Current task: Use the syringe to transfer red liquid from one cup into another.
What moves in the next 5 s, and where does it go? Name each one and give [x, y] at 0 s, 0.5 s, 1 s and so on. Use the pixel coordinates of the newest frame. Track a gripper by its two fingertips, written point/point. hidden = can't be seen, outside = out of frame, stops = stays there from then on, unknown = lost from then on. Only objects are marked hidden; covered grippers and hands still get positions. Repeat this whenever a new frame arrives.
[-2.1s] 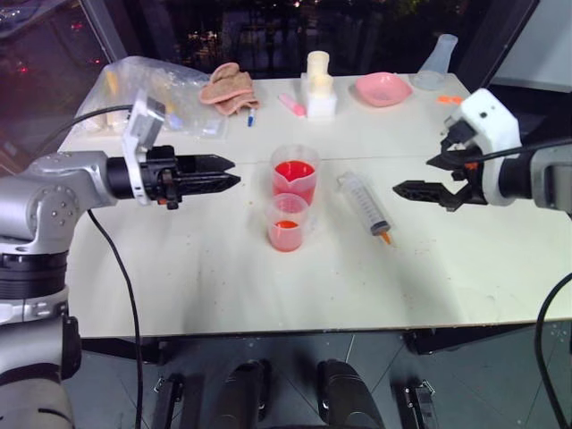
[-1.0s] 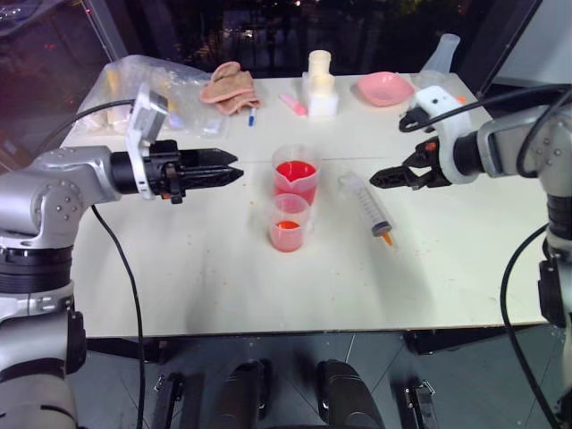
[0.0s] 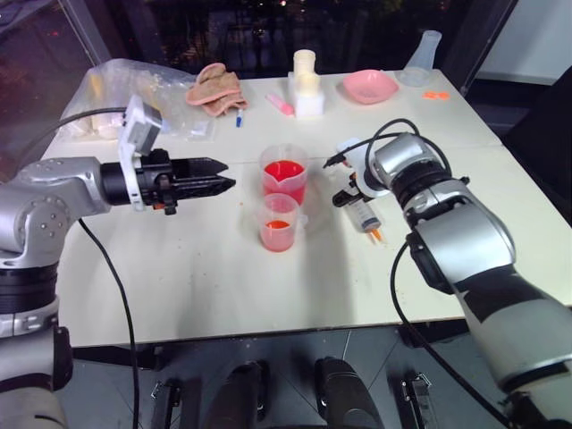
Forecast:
clear syringe with orange tip: [358, 205] [382, 145] [390, 81] [308, 55] [283, 116] [278, 128] [276, 130] [276, 130] [276, 131] [276, 131] [275, 136]
left gripper: [236, 181]/[229, 166] [234, 172]/[226, 157] [231, 154]/[224, 139] [229, 122]/[222, 105] [233, 111]/[226, 95] [249, 102]/[243, 88] [272, 97]/[264, 85] [277, 94]/[269, 86] [282, 92]/[275, 87] stops
right gripper: [333, 201]/[357, 184] [361, 137]/[384, 126] [373, 67]/[396, 59] [300, 38]/[322, 34] [269, 99]/[297, 97] [263, 112]/[290, 108] [261, 114]/[288, 111] [261, 116]/[287, 112] [260, 117]/[287, 114] [260, 117]/[288, 115] [260, 123]/[287, 121]

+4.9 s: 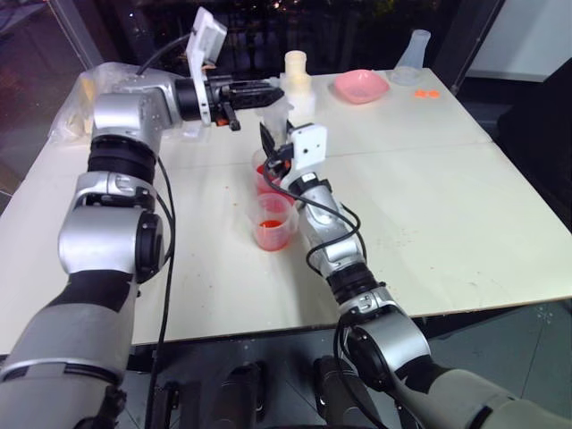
clear syringe with orange tip: [275, 135] [274, 140] [274, 137] [272, 136] [277, 128] [275, 118] [272, 108] [269, 121] [264, 156] stops
left gripper: [284, 93]/[277, 88] [282, 96]/[275, 91] [282, 88]/[275, 83] [279, 87]/[272, 82] [286, 80]/[274, 68] [270, 88]/[258, 76] [253, 95]/[242, 83] [242, 94]/[232, 83] [237, 87]/[230, 74] [235, 96]/[231, 83] [248, 97]/[243, 83]
right gripper: [260, 122]/[287, 120] [259, 131]/[285, 128] [259, 131]/[286, 128] [256, 131]/[283, 129] [262, 124]/[289, 122] [256, 113]/[288, 110] [251, 101]/[288, 98] [248, 118]/[286, 110] [245, 156]/[278, 146] stops

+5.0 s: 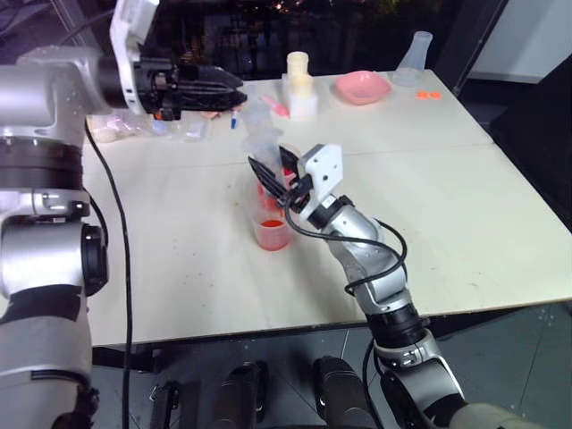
clear syringe with orange tip: [265, 155] [268, 155] [270, 156] [266, 156] [263, 157] [260, 158] [270, 149] [282, 128] [338, 119] [346, 185] [348, 210]
left gripper: [248, 97]/[243, 83] [262, 107]/[257, 89] [271, 105]/[268, 98] [269, 104]/[265, 98] [267, 105]/[263, 99] [264, 108]/[261, 102] [261, 113]/[257, 101] [230, 137]/[224, 126] [252, 176]/[247, 160] [259, 193]/[253, 176] [259, 193]/[252, 175]
right gripper: [248, 156]/[279, 146] [251, 156]/[282, 145] [252, 157]/[284, 146] [248, 157]/[280, 145] [243, 151]/[276, 141] [239, 149]/[272, 140] [248, 135]/[283, 128] [259, 112]/[297, 106] [317, 102]/[348, 94] [324, 176]/[348, 161] [326, 204]/[351, 189]

